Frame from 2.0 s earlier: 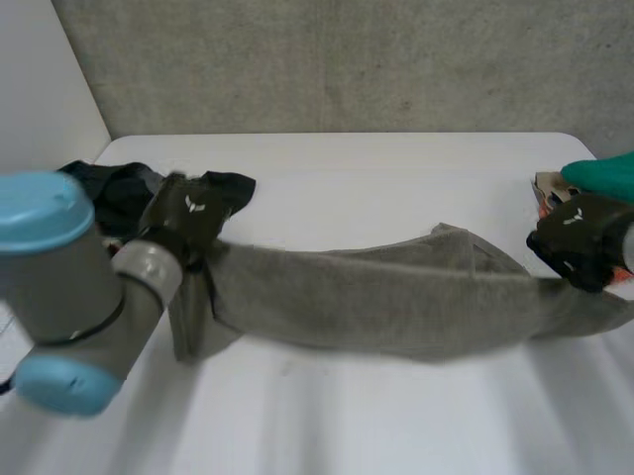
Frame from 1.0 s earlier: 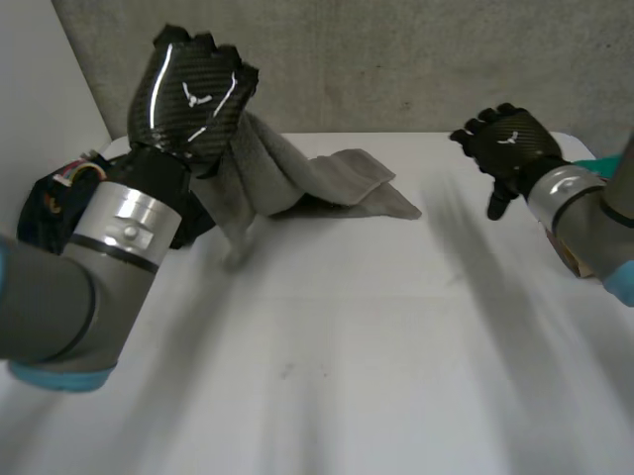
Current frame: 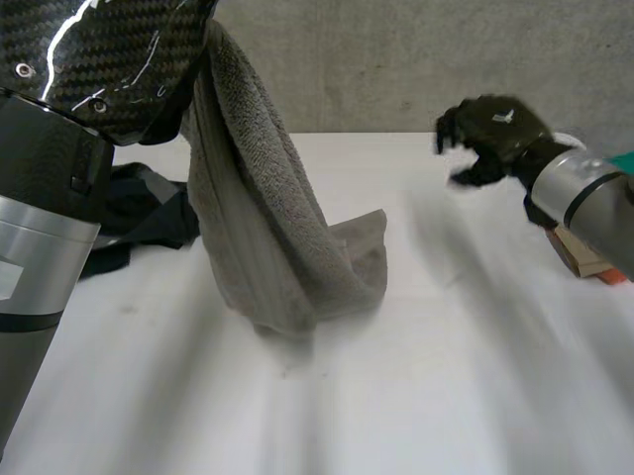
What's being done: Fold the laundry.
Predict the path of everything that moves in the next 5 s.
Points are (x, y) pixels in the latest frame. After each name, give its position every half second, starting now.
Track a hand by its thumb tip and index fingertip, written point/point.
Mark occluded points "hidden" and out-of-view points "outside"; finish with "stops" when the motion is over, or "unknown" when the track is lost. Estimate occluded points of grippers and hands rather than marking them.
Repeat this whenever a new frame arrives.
grey towel: (277, 208) (290, 193) (302, 178) (411, 312) (361, 136) (370, 233) (376, 239) (374, 239) (362, 158) (371, 109) (381, 59)
left robot hand: (188, 59)/(206, 30) (163, 69)/(179, 42) (139, 79)/(152, 54) (233, 240)/(245, 228) (220, 103)/(227, 86) (249, 215)/(261, 200) (250, 217)/(262, 202) (250, 216)/(262, 200) (149, 91)/(161, 69) (169, 76)/(180, 57) (190, 61)/(199, 45)
right robot hand: (454, 179)/(439, 148) (489, 155)/(473, 128) (525, 132)/(507, 107) (507, 247)/(490, 236) (514, 137)/(502, 114) (481, 273)/(464, 243) (502, 281)/(486, 243) (513, 271)/(500, 255) (632, 79)/(630, 51) (592, 62)/(587, 36) (550, 45)/(545, 20)

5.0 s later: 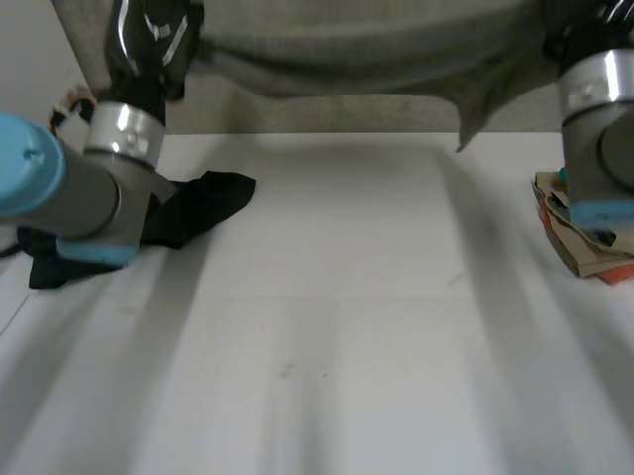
grey towel: (381, 59) (352, 224) (362, 222) (364, 229) (366, 236) (370, 104) (346, 230) (335, 249) (335, 249) (336, 249) (345, 259)
left robot hand: (190, 61)/(199, 45) (213, 239)/(223, 227) (206, 230)/(217, 217) (204, 213)/(214, 199) (202, 196)/(212, 182) (191, 108)/(199, 91) (222, 265)/(235, 242) (180, 300)/(209, 241) (174, 344)/(204, 290) (176, 332)/(196, 304) (174, 319)/(192, 296)
right robot hand: (550, 45)/(545, 20) (498, 257)/(485, 242) (523, 277)/(518, 258) (533, 232)/(526, 213) (543, 187)/(533, 167) (570, 93)/(560, 73) (525, 252)/(512, 234) (527, 269)/(513, 252) (533, 270)/(519, 252) (531, 272)/(518, 255) (541, 290)/(527, 272)

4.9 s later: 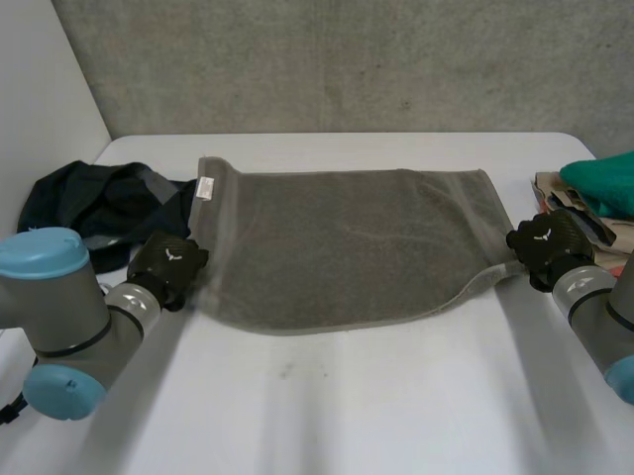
grey towel: (342, 247) (356, 304) (354, 303) (350, 286) (352, 284) (391, 291) (386, 292) (340, 302) (339, 303) (337, 309) (336, 314)
left robot hand: (181, 305)/(198, 282) (147, 373)/(168, 353) (153, 328)/(170, 310) (170, 285)/(185, 244) (176, 294)/(196, 213) (182, 296)/(205, 203) (164, 282)/(190, 190) (194, 292)/(225, 193) (301, 311)/(336, 223) (305, 317)/(333, 227) (309, 322)/(330, 232)
right robot hand: (530, 276)/(517, 258) (587, 346)/(567, 328) (555, 293)/(538, 278) (533, 270)/(513, 237) (558, 320)/(524, 256) (618, 305)/(604, 285) (401, 242)/(362, 203) (339, 343)/(292, 289) (432, 347)/(404, 291) (415, 331)/(388, 262) (397, 315)/(373, 233)

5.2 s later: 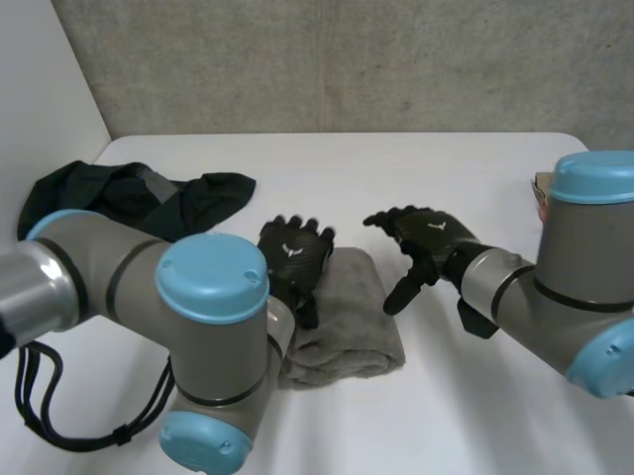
grey towel: (335, 317) (327, 319) (319, 321) (331, 312) (342, 303) (345, 301) (345, 301) (435, 215) (547, 109) (616, 96) (617, 172)
left robot hand: (310, 325)/(329, 234) (274, 364)/(285, 277) (337, 268)/(407, 164) (335, 272)/(404, 170) (332, 276)/(400, 176) (332, 286)/(398, 188) (330, 292)/(397, 194) (332, 283)/(400, 183) (334, 271)/(402, 169) (338, 269)/(409, 164) (347, 263)/(423, 151)
right robot hand: (390, 309)/(367, 222) (398, 335)/(361, 258) (362, 391)/(307, 302) (380, 367)/(335, 295) (398, 344)/(364, 288) (404, 346)/(366, 289) (399, 340)/(364, 287) outside outside outside outside

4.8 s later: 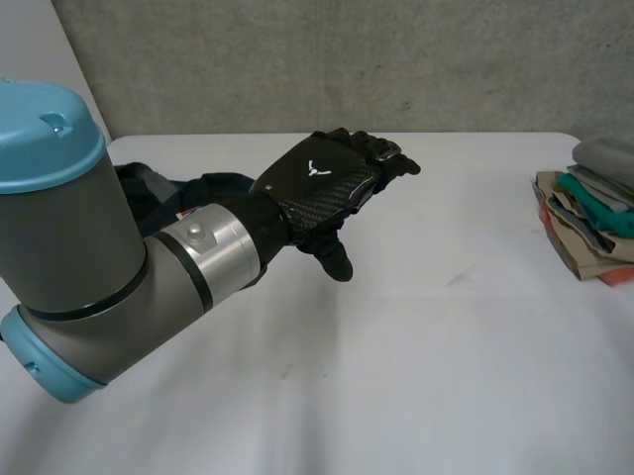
dark shorts: (121, 214) (121, 214) (121, 214) (121, 214) (297, 285) (302, 263) (307, 241) (312, 220) (323, 208) (335, 195) (349, 223)
left robot hand: (344, 276)/(417, 170) (352, 243)/(433, 122) (111, 178)/(149, 117) (170, 210)/(191, 188) (364, 275)/(416, 199) (295, 253)/(337, 197) (227, 232)/(258, 195) (158, 210)/(178, 193) (197, 208)/(215, 190) (236, 207)/(251, 188) (267, 240)/(280, 226)
right robot hand: outside outside (495, 228)/(446, 137) (500, 317)/(447, 235) (525, 297)/(486, 208) (471, 247)/(439, 180) (416, 198)/(392, 152) (362, 148)/(345, 124) (383, 163)/(368, 140) (405, 177)/(390, 156) (428, 230)/(413, 212)

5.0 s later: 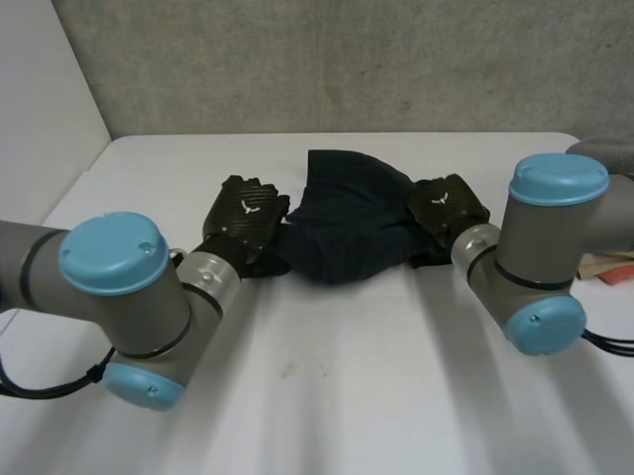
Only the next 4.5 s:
dark shorts: (349, 223) (350, 213) (342, 171) (331, 109) (324, 72) (333, 135) (342, 199) (348, 250) (344, 254) (380, 261)
left robot hand: (267, 240)/(280, 226) (248, 210)/(262, 191) (223, 138)/(238, 116) (205, 75)/(217, 54) (195, 36)/(205, 16) (217, 92)/(227, 73) (238, 147)/(249, 130) (256, 195)/(270, 171) (261, 213)/(289, 143) (261, 217)/(293, 123)
right robot hand: (428, 230)/(413, 212) (449, 236)/(435, 196) (470, 146)/(456, 123) (476, 84)/(464, 60) (478, 47)/(468, 22) (469, 107)/(458, 85) (459, 167)/(447, 149) (454, 224)/(442, 206) (473, 265)/(457, 243) (528, 262)/(512, 241)

